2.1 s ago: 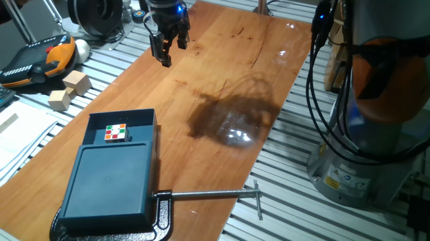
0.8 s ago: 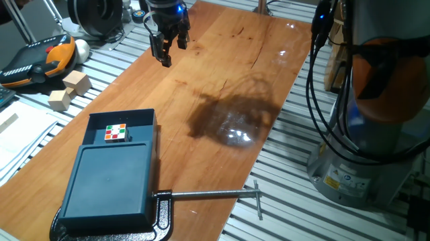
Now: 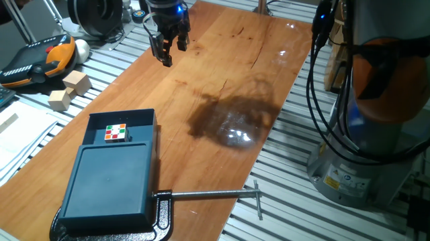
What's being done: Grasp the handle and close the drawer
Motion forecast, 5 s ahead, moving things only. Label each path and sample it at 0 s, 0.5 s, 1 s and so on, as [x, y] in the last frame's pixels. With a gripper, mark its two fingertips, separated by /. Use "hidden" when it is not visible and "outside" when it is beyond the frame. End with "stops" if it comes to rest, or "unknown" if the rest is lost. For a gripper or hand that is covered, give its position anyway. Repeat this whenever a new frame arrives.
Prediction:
gripper: [166, 64]/[183, 47] [168, 64]/[182, 51] [170, 66]/[177, 60] [170, 68]/[170, 68] [166, 76]/[166, 76] [163, 81]/[163, 81] [162, 83]/[162, 83] stops

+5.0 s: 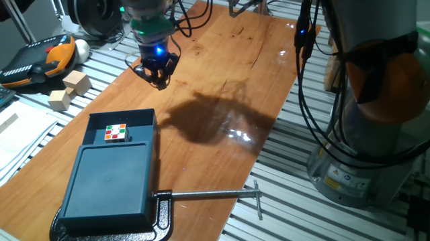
gripper: [160, 86]/[160, 86] [154, 88]/[154, 88] [149, 92]/[149, 91] [144, 96]/[144, 96] [139, 100]/[139, 100] [138, 101]/[138, 101] [138, 101]/[138, 101] [137, 101]/[137, 101] [128, 103]/[137, 102] [121, 104]/[135, 103] [118, 108]/[132, 107]

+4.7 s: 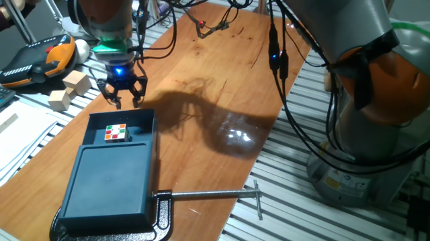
gripper: [119, 106]/[133, 105] [117, 109]/[132, 108] [114, 110]/[132, 109] [113, 112]/[132, 111] [113, 114]/[131, 112] [114, 115]/[132, 113] [114, 115]/[132, 114] [114, 115]/[132, 115] stops

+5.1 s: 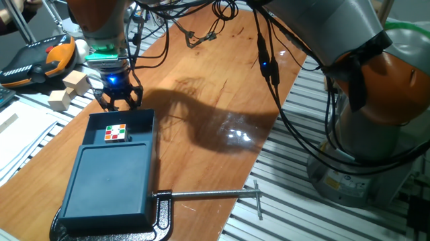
dark blue plastic drawer: [118, 148] [117, 148] [116, 150] [115, 153] [114, 154] [114, 156] [114, 158] [114, 159] stops
small Rubik's cube: [117, 135] [116, 135] [116, 137] [114, 141] [114, 142] [114, 144] [113, 146] [113, 147] stops
gripper: [117, 116]/[130, 116] [117, 116]/[129, 115] [117, 118]/[129, 117] [116, 120]/[128, 119] [115, 122]/[127, 121] [115, 124]/[127, 123] [114, 125]/[127, 124] [114, 126]/[127, 125] stops

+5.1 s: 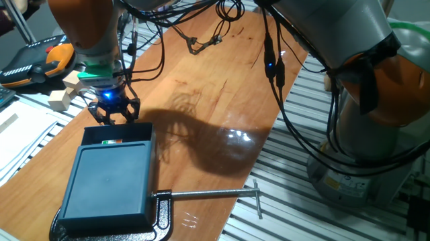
dark blue plastic drawer: [114, 161] [114, 161] [114, 161] [113, 162] [112, 164] [111, 166] [110, 169] [110, 173] [110, 176] [109, 177] [108, 180]
gripper: [114, 129]/[127, 128] [114, 129]/[127, 127] [114, 129]/[127, 128] [114, 129]/[127, 128] [113, 131]/[126, 130] [112, 133]/[125, 132] [111, 136]/[124, 135] [111, 139]/[124, 138] [111, 141]/[124, 140] [111, 143]/[124, 142] [110, 146]/[123, 145]

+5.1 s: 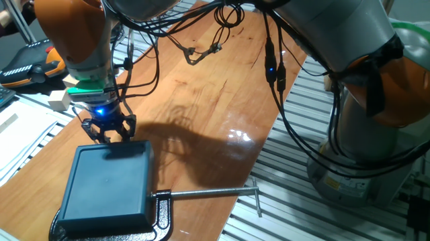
gripper: [110, 146]/[123, 145] [110, 149]/[123, 148] [110, 149]/[123, 148] [108, 148]/[125, 147] [102, 138]/[131, 137] [111, 120]/[131, 118] [121, 114]/[128, 112] [122, 113]/[123, 113] [122, 113]/[122, 113] [122, 113]/[122, 113] [125, 104]/[126, 104]

